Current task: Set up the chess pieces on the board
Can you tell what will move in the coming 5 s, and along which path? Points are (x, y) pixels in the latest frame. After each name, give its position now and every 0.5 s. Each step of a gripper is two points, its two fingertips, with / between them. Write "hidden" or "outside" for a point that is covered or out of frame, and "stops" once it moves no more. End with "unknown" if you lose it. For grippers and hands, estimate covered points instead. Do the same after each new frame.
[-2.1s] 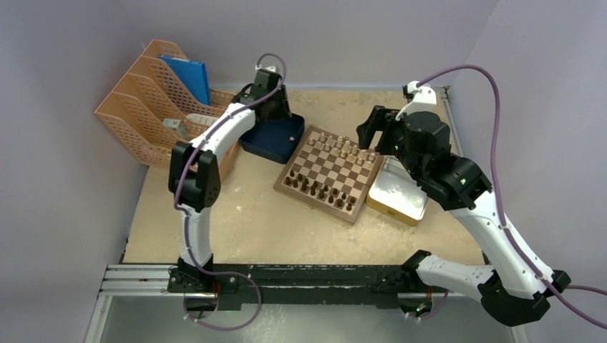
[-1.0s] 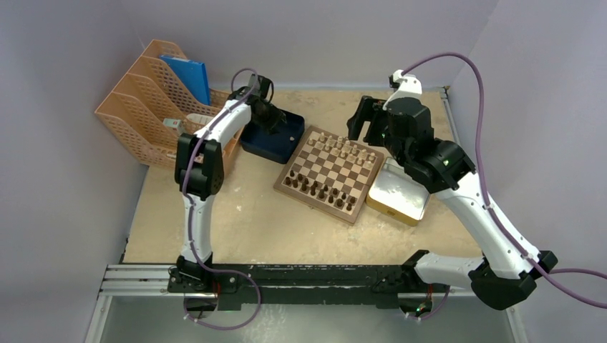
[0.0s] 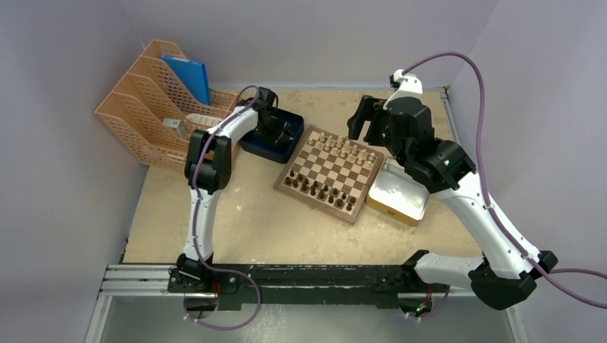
light wooden chess piece: (291, 138) (291, 138) (291, 138) (291, 138) (291, 138) (291, 138) (291, 138) (291, 138) (290, 136) (289, 132) (298, 125)
robot's left gripper: (287, 145)/(291, 137) (289, 144)/(292, 137) (291, 141)/(292, 138) (290, 140)/(291, 137) (286, 137)/(288, 134) (284, 140)/(291, 131) (285, 142)/(289, 134) (289, 143)/(292, 136) (290, 142)/(291, 139) (285, 129)/(287, 126) (287, 126)/(289, 124)
robot's right gripper: (351, 120)/(378, 123) (352, 121)/(379, 124) (354, 121)/(382, 124) (361, 130)/(387, 133) (363, 130)/(389, 134) (354, 130)/(381, 132) (344, 117)/(372, 118) (341, 117)/(369, 116) (343, 115)/(371, 115) (348, 118)/(376, 120) (333, 137)/(359, 137)

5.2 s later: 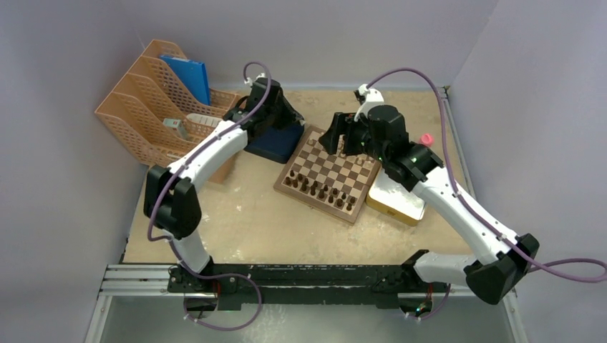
light wooden chess piece: (302, 122) (304, 127) (305, 123) (307, 117) (263, 178) (209, 241) hidden hidden hidden hidden hidden
robot's left gripper: (297, 118)/(300, 116) (300, 123)/(302, 121) (302, 124)/(305, 121) (301, 122)/(303, 121) (297, 131)/(299, 130) (252, 150)/(255, 147) (203, 180)/(208, 171) (184, 221)/(186, 207) (185, 244)/(183, 232) (174, 252)/(170, 241) (177, 255)/(173, 245)
robot's right gripper: (321, 139)/(342, 137) (307, 135)/(323, 130) (301, 125)/(308, 121) (301, 125)/(304, 121) (307, 123)/(310, 120) (317, 126)/(323, 122) (317, 129)/(323, 125) (317, 134)/(323, 130) (321, 139)/(327, 135) (324, 138)/(329, 135) (327, 141)/(332, 138)

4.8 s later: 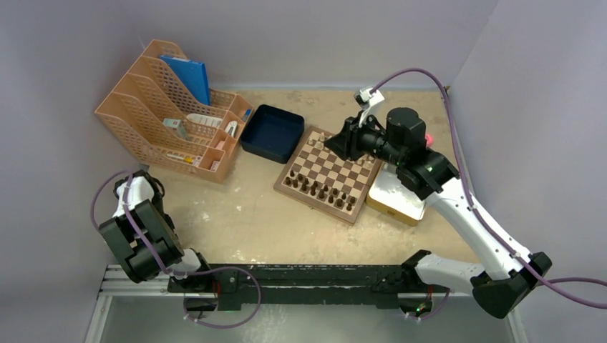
robot's left gripper: (173, 253)/(169, 242) (179, 254)/(174, 245) (155, 204)/(153, 188) (168, 129)/(178, 111) (182, 117)/(192, 101) (181, 110)/(191, 95) (189, 122)/(198, 108) stops
robot's right gripper: (326, 141)/(331, 138) (328, 140)/(334, 137) (295, 146)/(301, 144) (238, 197)/(243, 191) (205, 245)/(208, 236) (197, 250)/(199, 240) (195, 255)/(195, 243) (196, 258)/(196, 246) (188, 262)/(188, 250) stops

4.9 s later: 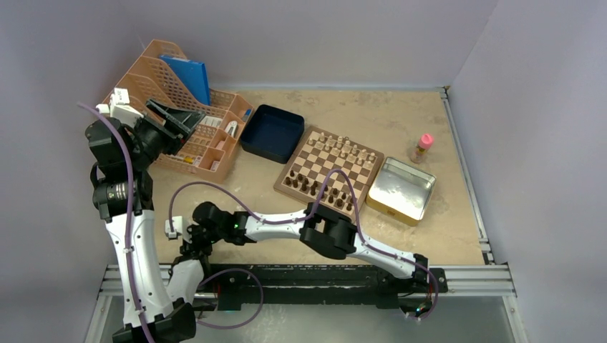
light wooden chess piece: hidden hidden hidden hidden hidden (269, 222) (262, 214) (252, 204) (245, 197) (243, 196) (241, 194)
robot's left gripper: (193, 126)/(202, 112) (190, 125)/(199, 111) (190, 130)/(198, 116) (183, 135)/(195, 122) (201, 148)/(213, 143) (223, 183)/(232, 176) (238, 199)/(243, 190) (241, 198)/(243, 188) (241, 196)/(242, 188) stops
robot's right gripper: (186, 265)/(186, 252) (184, 266)/(183, 255) (183, 264)/(183, 259) (191, 256)/(191, 253) (232, 233)/(234, 230) (268, 230)/(270, 228) (262, 210)/(264, 208) (247, 204)/(249, 202) (244, 199)/(247, 197) (243, 198)/(245, 196) (239, 193)/(244, 190)

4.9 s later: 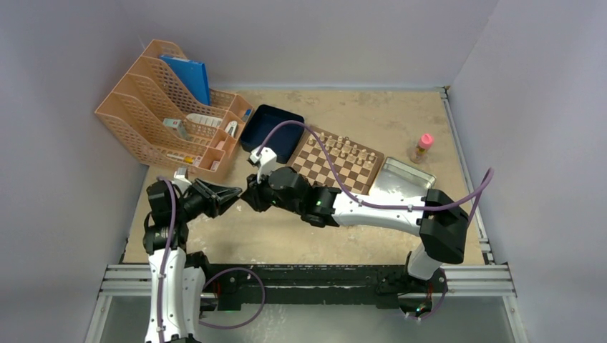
light wooden chess piece: (241, 194) (241, 193) (240, 192) (239, 191) (239, 190) (239, 190) (248, 181) (297, 153) hidden hidden hidden
robot's left gripper: (240, 193)/(240, 189) (239, 191)/(238, 188) (237, 189)/(236, 185) (236, 188)/(235, 185) (236, 188)/(235, 184) (235, 188)/(234, 184) (233, 190)/(231, 175) (220, 184)/(230, 175) (230, 190)/(242, 190) (233, 182)/(244, 184) (233, 181)/(244, 184)
robot's right gripper: (241, 196)/(244, 193) (244, 188)/(252, 182) (243, 190)/(251, 183) (240, 195)/(246, 190) (240, 197)/(244, 193) (239, 194)/(242, 190) (246, 187)/(248, 185) (308, 152)/(311, 151) (323, 163)/(325, 162) (319, 164)/(322, 163) (316, 162)/(321, 160)

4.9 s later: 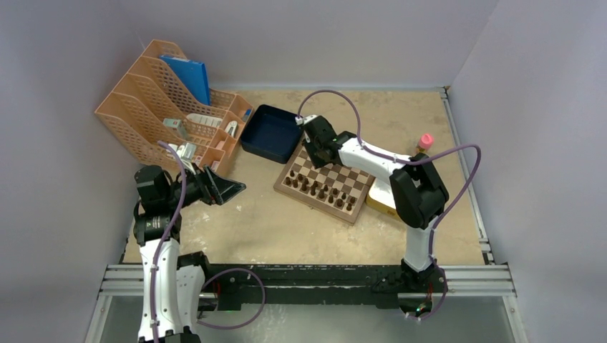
robot's right gripper: (316, 163)/(321, 160) (315, 163)/(322, 160) (316, 160)/(323, 157) (315, 159)/(321, 157) (317, 162)/(320, 161) (312, 142)/(315, 141) (307, 129)/(310, 128) (313, 126)/(315, 125) (313, 130)/(315, 129) stops

